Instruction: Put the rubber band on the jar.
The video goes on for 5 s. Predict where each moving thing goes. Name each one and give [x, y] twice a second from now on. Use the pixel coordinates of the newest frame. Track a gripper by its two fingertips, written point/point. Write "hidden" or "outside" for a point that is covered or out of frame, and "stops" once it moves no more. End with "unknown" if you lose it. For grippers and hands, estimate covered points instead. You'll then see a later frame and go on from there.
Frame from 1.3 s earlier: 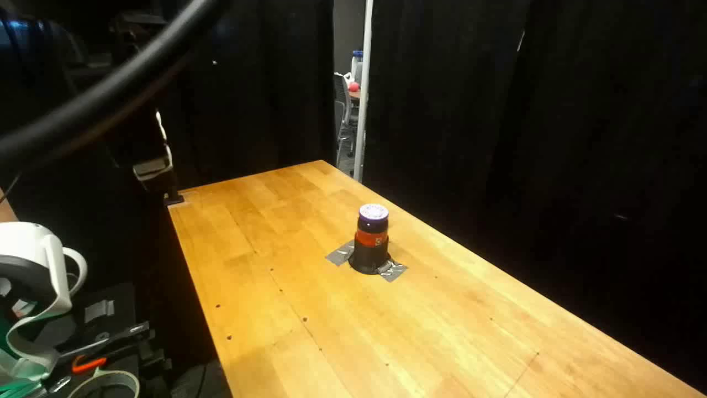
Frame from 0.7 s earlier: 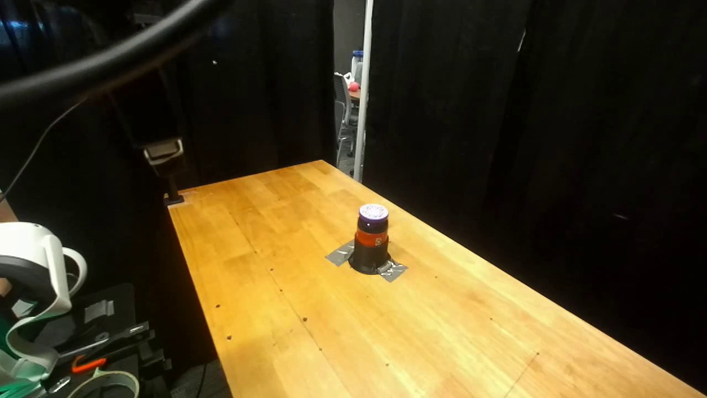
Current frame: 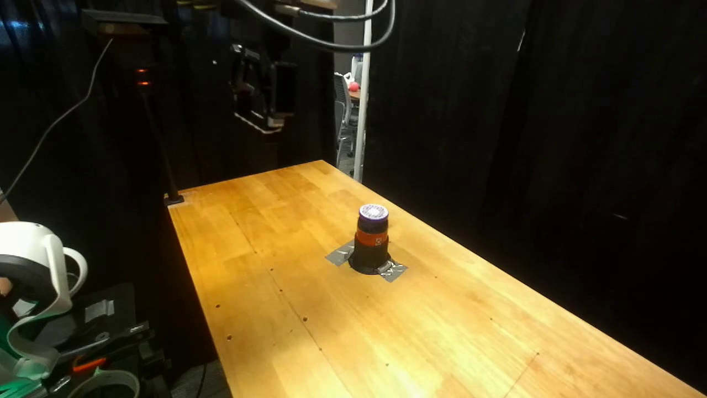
thin rubber band: [257, 123] [316, 154] [369, 183] [382, 202] [380, 214] [382, 216] [383, 219] [376, 221] [369, 224] [365, 227] [367, 230]
black robot gripper: [273, 136]/[242, 118] [330, 167]/[302, 149] [381, 196]/[356, 177] [394, 216]/[368, 195] [392, 227]/[367, 206] [393, 230]/[369, 209] [393, 232]/[370, 211] [386, 236]/[363, 214] [379, 240]/[356, 218] [374, 243]/[352, 221] [372, 247]/[354, 226]

